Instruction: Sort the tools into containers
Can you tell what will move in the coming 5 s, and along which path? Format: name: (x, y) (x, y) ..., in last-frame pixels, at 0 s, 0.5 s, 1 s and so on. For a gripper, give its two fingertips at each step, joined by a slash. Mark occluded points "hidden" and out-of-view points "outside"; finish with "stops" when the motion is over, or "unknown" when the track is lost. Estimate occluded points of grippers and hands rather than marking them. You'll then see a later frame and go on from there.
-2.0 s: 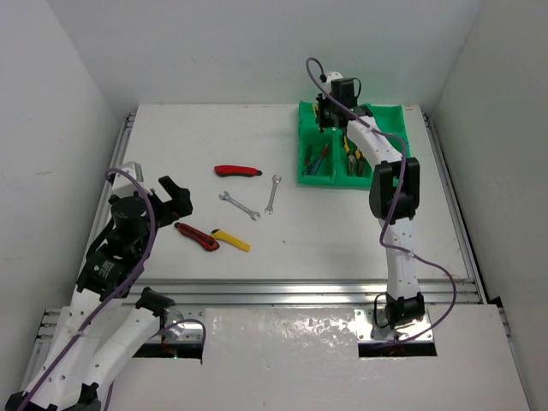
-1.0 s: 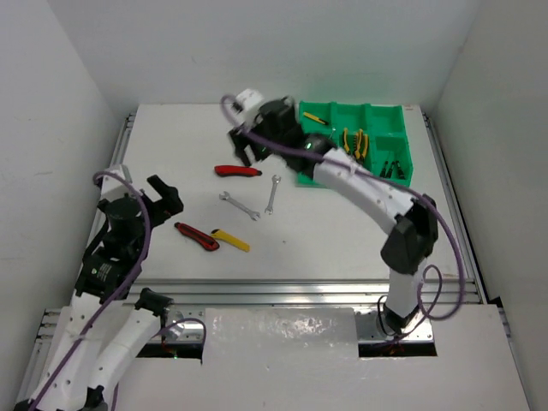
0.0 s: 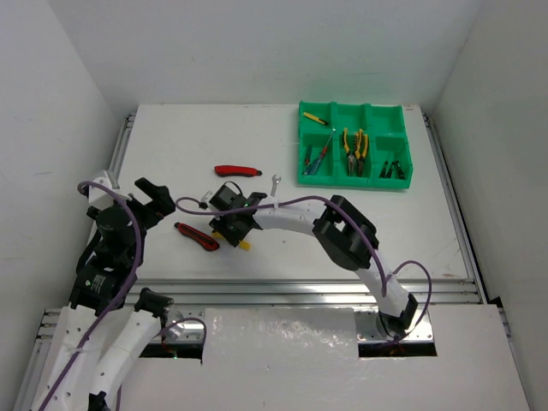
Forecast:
wide yellow utility knife: (230, 240) (249, 231) (299, 141) (316, 115) (316, 120) (313, 121) stops
red and black utility knife: (197, 236) (197, 236) (197, 236) (197, 236) (197, 236) (197, 236) (197, 236) (202, 239) (244, 241) (260, 239) (276, 213)
robot's left gripper: (136, 203)/(166, 187) (140, 204)/(170, 188) (149, 200)/(179, 188) (161, 200)/(191, 190) (162, 198)/(192, 189) (165, 208)/(191, 191) (179, 244)/(197, 225) (188, 236)/(193, 230) (242, 232)/(247, 229) (256, 233)/(260, 230) (231, 222)/(254, 208)
robot's right gripper: (231, 243)/(237, 236) (248, 244)/(251, 241) (310, 128)/(314, 127) (320, 98)/(323, 97) (308, 114)/(331, 104) (286, 190)/(313, 181) (303, 245)/(328, 236) (293, 256)/(313, 245) (264, 251)/(278, 246) (253, 246)/(260, 243) (272, 219)/(275, 218)

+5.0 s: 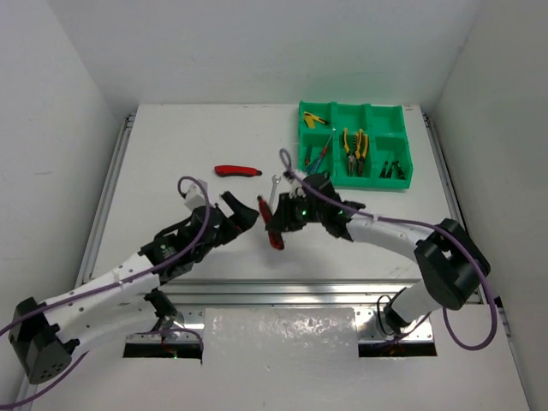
red and black utility knife: (271, 223) (338, 109) (354, 105) (350, 120) stops
red utility knife: (237, 171) (237, 171) (237, 171) (237, 171) (237, 171) (237, 171) (239, 172) (247, 170) (261, 171) (272, 185) (286, 179)
robot's left gripper: (235, 225)/(256, 212) (186, 210)/(216, 201) (180, 218)/(212, 211) (178, 218)/(209, 210) (198, 204)/(224, 185) (223, 175)/(238, 157) (221, 175)/(228, 166) (231, 167)/(237, 161) (243, 156)/(250, 150) (257, 172)/(264, 168) (259, 171)/(276, 162)
robot's right gripper: (268, 227)/(270, 226) (337, 111)/(339, 111) (354, 102)/(357, 103) (343, 97)/(364, 107) (334, 118)/(363, 121) (330, 220)/(357, 218) (326, 224)/(352, 219) (320, 224)/(343, 220) (307, 215)/(327, 211) (283, 182)/(298, 173) (275, 197)/(278, 195)

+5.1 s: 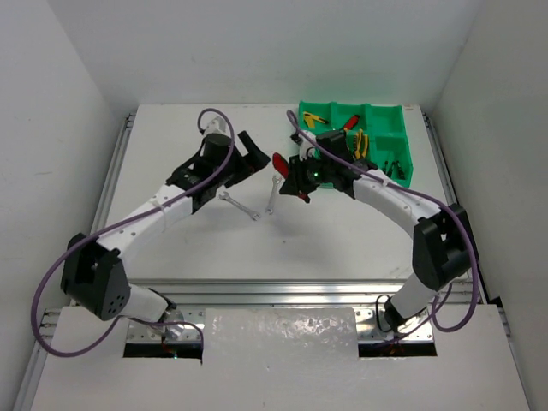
red utility knife: (290, 176) (342, 105) (349, 114) (345, 121) stops
small silver wrench: (272, 194) (272, 194) (272, 194) (272, 194) (272, 194) (272, 194) (273, 195) (275, 196) (278, 198) (281, 201) (293, 214)
robot's left gripper: (245, 171)/(267, 158) (174, 188)/(201, 177) (163, 208)/(193, 198) (165, 207)/(195, 199) (160, 207)/(191, 197) (156, 207)/(186, 196) stops
robot's right gripper: (282, 190)/(284, 189) (338, 109)/(341, 111) (349, 110)/(352, 111) (343, 100)/(361, 106) (318, 104)/(347, 105) (279, 181)/(307, 176) (269, 188)/(283, 187) (276, 194)/(279, 194) (277, 200)/(281, 199) (283, 202)/(283, 202) (295, 217)/(295, 217)

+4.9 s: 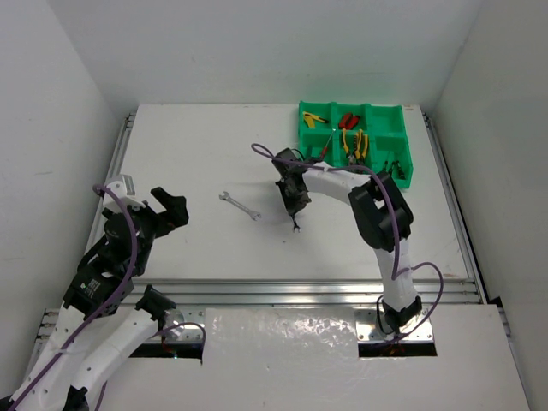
small silver wrench: (291, 213) (300, 219) (308, 212) (335, 165) (365, 128) (381, 118) (387, 119) (381, 125) stops
robot's left gripper: (155, 208)/(185, 197) (155, 208)/(185, 197) (155, 208)/(185, 197) (155, 208)/(185, 197) (156, 208)/(186, 197) (161, 207)/(192, 197) (166, 207)/(196, 198) (167, 207)/(198, 199) (150, 209)/(180, 195) stops
robot's right gripper: (292, 214)/(292, 214) (301, 219)/(301, 219) (308, 214)/(308, 214) (329, 175)/(329, 175) (367, 126)/(367, 126) (384, 114)/(384, 114) (388, 111)/(393, 112) (366, 106)/(386, 110) (234, 176)/(254, 161) (236, 212)/(247, 201) (240, 210)/(244, 205)

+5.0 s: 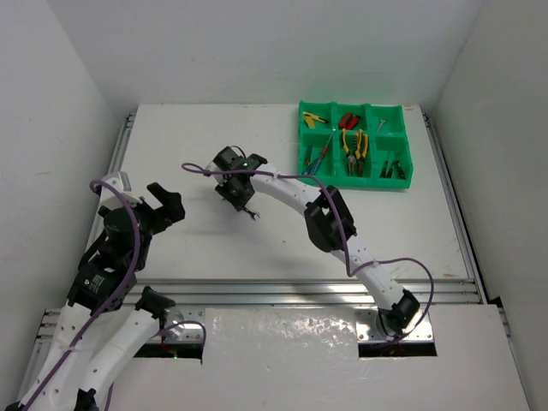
large silver wrench: (240, 205) (250, 214) (299, 249) (301, 251) (301, 251) (301, 252) (298, 235) (320, 187) (358, 120) hidden (383, 116)
robot's right gripper: (239, 209)/(243, 205) (254, 217)/(254, 217) (288, 246)/(292, 241) (300, 255)/(305, 250) (301, 254)/(304, 252) (301, 253)/(303, 252) (293, 235)/(295, 234) (314, 195)/(316, 194) (364, 108)/(365, 109) (381, 94)/(382, 94) (387, 102)/(394, 104)

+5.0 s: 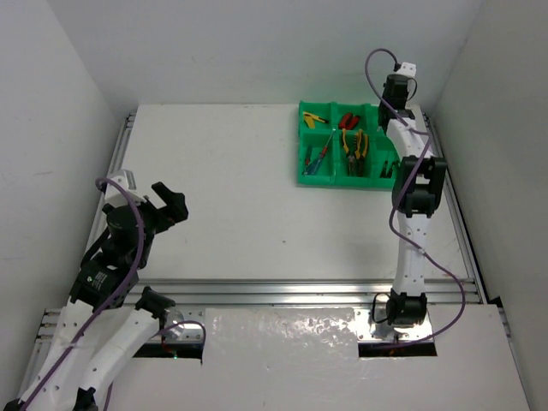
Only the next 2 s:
robot's left gripper: (153, 206)/(184, 195) (154, 206)/(185, 195) (147, 206)/(178, 192) (133, 207)/(164, 191) (134, 205)/(165, 191)
robot's right gripper: (391, 101)/(394, 102) (375, 96)/(397, 102) (355, 132)/(388, 133) (371, 208)/(405, 206) (371, 224)/(404, 222)

